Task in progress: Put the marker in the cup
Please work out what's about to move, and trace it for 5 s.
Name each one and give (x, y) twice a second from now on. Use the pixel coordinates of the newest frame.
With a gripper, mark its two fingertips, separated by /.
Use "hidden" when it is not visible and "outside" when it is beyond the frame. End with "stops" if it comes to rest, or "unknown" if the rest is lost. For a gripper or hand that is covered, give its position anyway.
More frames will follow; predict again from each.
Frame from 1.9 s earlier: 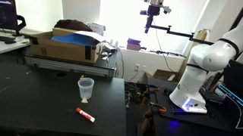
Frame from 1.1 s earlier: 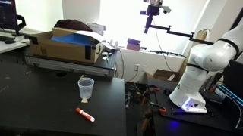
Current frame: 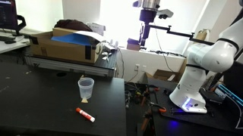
gripper: (140, 42)/(142, 46) (139, 50)/(143, 55) (139, 52)/(143, 56) (137, 67)/(141, 67) (129, 79)/(127, 83) (131, 88)/(126, 95) (131, 88)/(125, 95) (127, 92)/(120, 100) (119, 99)/(109, 109) (113, 101)/(101, 110) (111, 106)/(98, 116)

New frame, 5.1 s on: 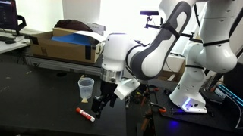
gripper: (110, 107)/(98, 116) (107, 105)/(94, 116) (101, 104)/(88, 113) (99, 105)/(86, 116) (99, 106)/(86, 117) (99, 106)/(85, 117) (98, 105)/(85, 116) (97, 105)/(85, 116) (95, 107)/(82, 118) (93, 109)/(82, 119) (88, 113)/(84, 117)

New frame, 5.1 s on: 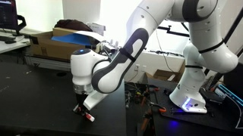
red and white marker: (85, 114) (84, 114) (81, 115) (81, 107) (80, 99) (81, 91) (85, 79) (87, 74) hidden hidden hidden
gripper: (87, 114)/(84, 116) (86, 113)/(84, 116) (84, 114)/(81, 117) (84, 110)/(81, 113) (83, 103)/(79, 106) (82, 92)/(79, 94) (86, 78)/(83, 80) (91, 68)/(88, 69) (91, 67)/(88, 67) (89, 68)/(85, 69) (86, 69)/(83, 70)

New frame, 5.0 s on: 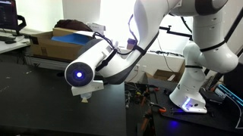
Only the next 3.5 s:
gripper: (86, 69)/(83, 70) (86, 73)/(82, 74) (88, 74)/(77, 76) (89, 73)/(74, 76) (90, 70)/(74, 73) (88, 76)/(72, 80) (92, 86)/(77, 94) (100, 95)/(88, 105)

